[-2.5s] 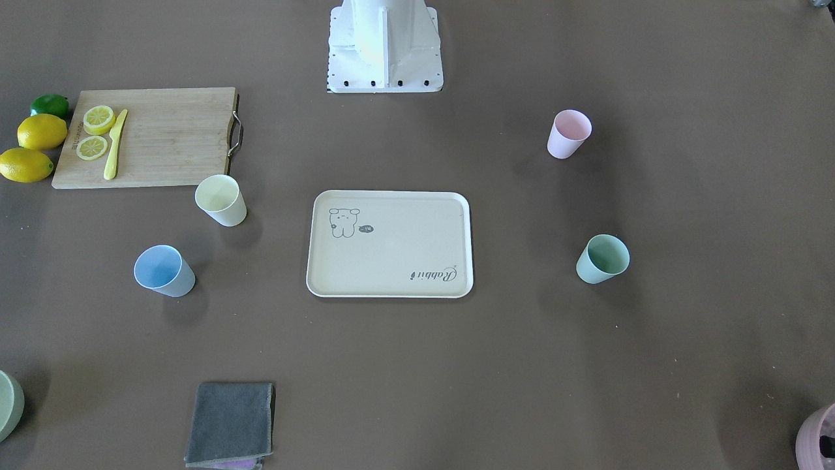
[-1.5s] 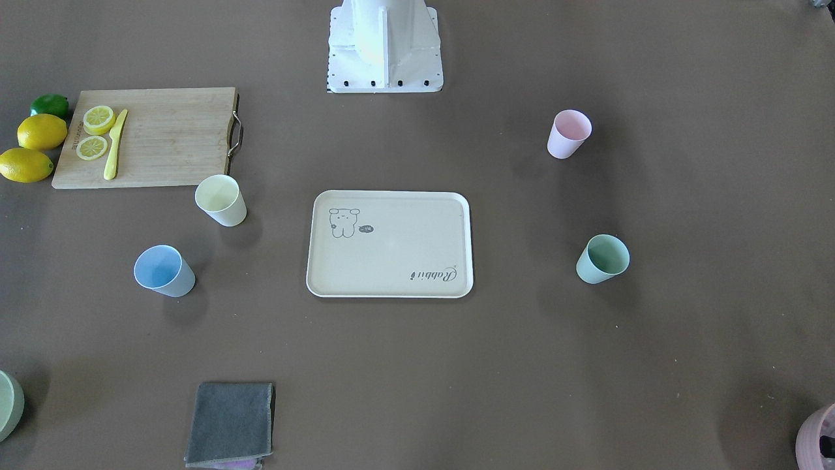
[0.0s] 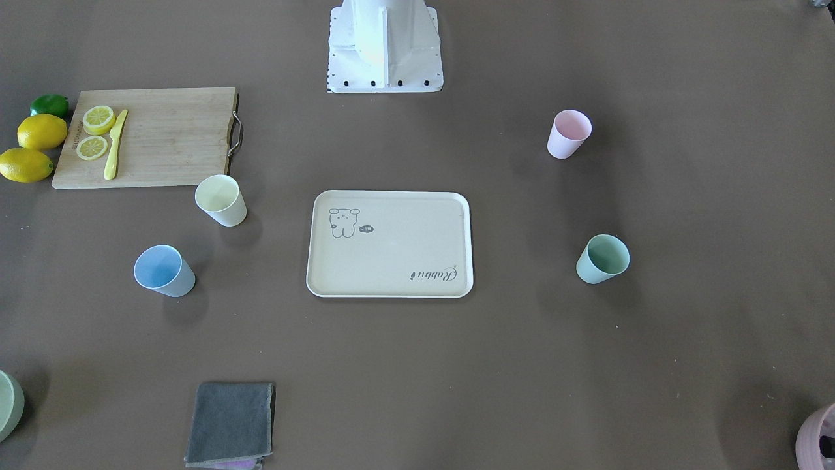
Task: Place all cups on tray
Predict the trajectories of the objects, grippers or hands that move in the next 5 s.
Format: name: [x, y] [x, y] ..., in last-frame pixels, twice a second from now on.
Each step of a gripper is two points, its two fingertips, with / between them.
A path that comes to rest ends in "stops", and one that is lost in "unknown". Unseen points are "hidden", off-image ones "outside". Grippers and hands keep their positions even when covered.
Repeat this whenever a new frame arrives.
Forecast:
cream cup: [222, 200] [222, 200] [222, 200] [222, 200] [222, 200] [222, 199] [224, 197] [245, 196] [293, 197] [323, 200] [332, 207]
robot's left gripper: outside outside outside/[828, 159] outside/[810, 160] outside/[799, 159] outside/[796, 157] outside/[796, 154] outside/[796, 151] [805, 149]/[766, 147] [728, 139]/[691, 137] [673, 136]/[635, 135]
robot's right gripper: outside outside [24, 213]/outside [117, 190]/[77, 197] [184, 178]/[151, 185] [214, 184]/[186, 189] [206, 189]/[200, 190] [202, 191]/[201, 191] [258, 189]/[257, 190] [314, 196]/[313, 196] [326, 199]/[325, 199]

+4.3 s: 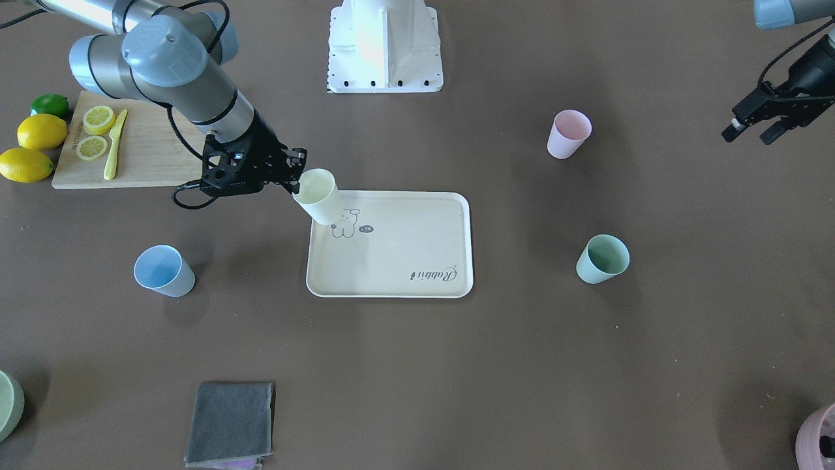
cream cup: [318, 197] [327, 204] [336, 210] [343, 215] stops
pink cup: [569, 133] [569, 133] [569, 133] [569, 133] [569, 133] [569, 133] [565, 136] [545, 149] [525, 162] [496, 182] [466, 201]
robot's left gripper: [763, 141]/[726, 139] [691, 137]/[653, 136] [660, 134]/[623, 134] [634, 128]/[597, 128] [622, 125]/[587, 126] [609, 123]/[581, 123] [596, 123]/[578, 123] [584, 125]/[583, 125] [551, 154]/[550, 154] [495, 188]/[494, 188] [476, 203]/[475, 203]
robot's right gripper: [295, 189]/[294, 189] [322, 199]/[321, 199] [330, 198]/[324, 198] [342, 195]/[316, 196] [335, 190]/[289, 192] [297, 185]/[250, 186] [281, 188]/[235, 187] [278, 189]/[231, 188] [267, 194]/[221, 192] [228, 212]/[179, 210] [187, 232]/[135, 230]

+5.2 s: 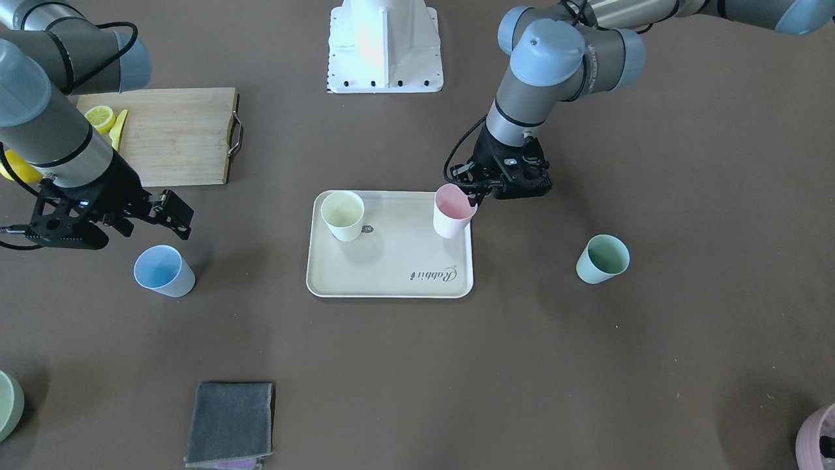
blue cup: [164, 270] [164, 270] [164, 270] [166, 270] [175, 269] [204, 266] [278, 256] [344, 247] [348, 251] stops
robot's left gripper: [472, 201]/[471, 201] [468, 197]/[466, 197] [473, 195]/[456, 197] [478, 194]/[449, 196] [495, 200]/[466, 203] [546, 207]/[514, 210] [607, 214]/[574, 217] [617, 217]/[583, 219] [621, 217]/[585, 219] [621, 216]/[585, 219] [637, 220]/[601, 223]
robot's right gripper: [179, 239]/[127, 236] [168, 256]/[118, 251] [159, 268]/[120, 264] [149, 271]/[119, 268] [144, 266]/[137, 266] [173, 263]/[172, 263] [272, 245]/[271, 245] [321, 241]/[320, 241] [328, 246]/[327, 246] [329, 247]/[326, 247] [335, 250]/[305, 248]

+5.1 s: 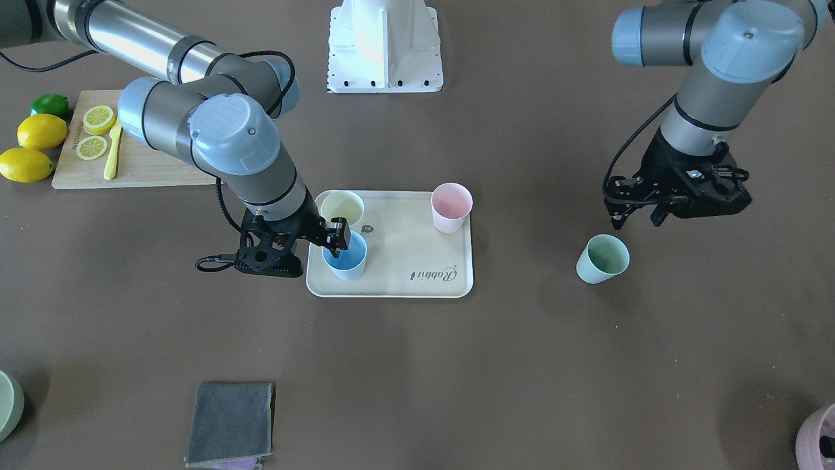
green cup: [603, 259] [603, 259] [603, 259] [603, 259] [604, 258] [593, 256] [550, 252] [489, 248] [464, 249] [444, 250] [445, 250]
robot's left gripper: [649, 222]/[612, 225] [680, 238]/[644, 241] [660, 243]/[627, 246] [647, 243]/[620, 246] [642, 248]/[618, 250] [618, 249]/[617, 249] [574, 246]/[573, 246] [508, 240]/[507, 241] [476, 244]/[475, 244] [467, 240]/[466, 241] [468, 242]/[467, 242]
robot's right gripper: [334, 251]/[298, 248] [300, 253]/[248, 250] [289, 254]/[238, 251] [282, 256]/[230, 254] [278, 255]/[227, 253] [276, 255]/[224, 252] [272, 255]/[220, 252] [259, 251]/[208, 249] [254, 251]/[203, 248] stops

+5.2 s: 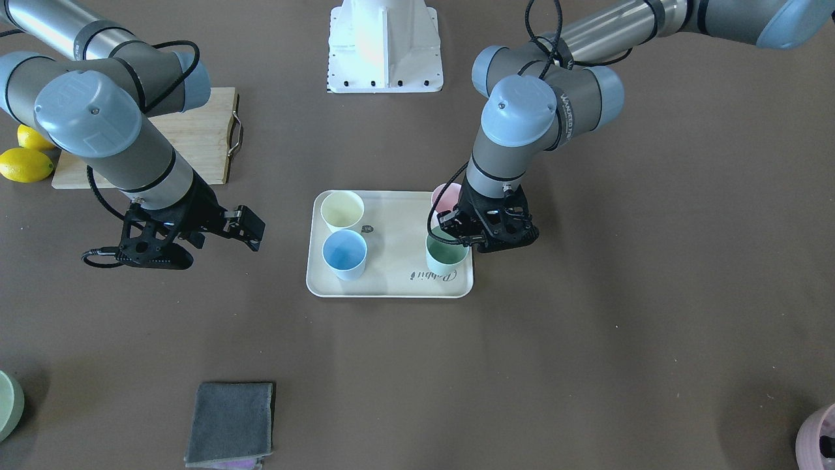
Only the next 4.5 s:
robot's left gripper: [468, 242]/[468, 243] [469, 243]/[467, 243] [487, 241]/[456, 246] [598, 241]/[548, 243] [762, 231]/[706, 223] outside/[782, 184] outside/[793, 170] stops
robot's right gripper: [255, 245]/[204, 243] [256, 242]/[205, 240] [253, 242]/[203, 240] [193, 259]/[138, 260] [59, 261]/outside outside outside outside outside outside

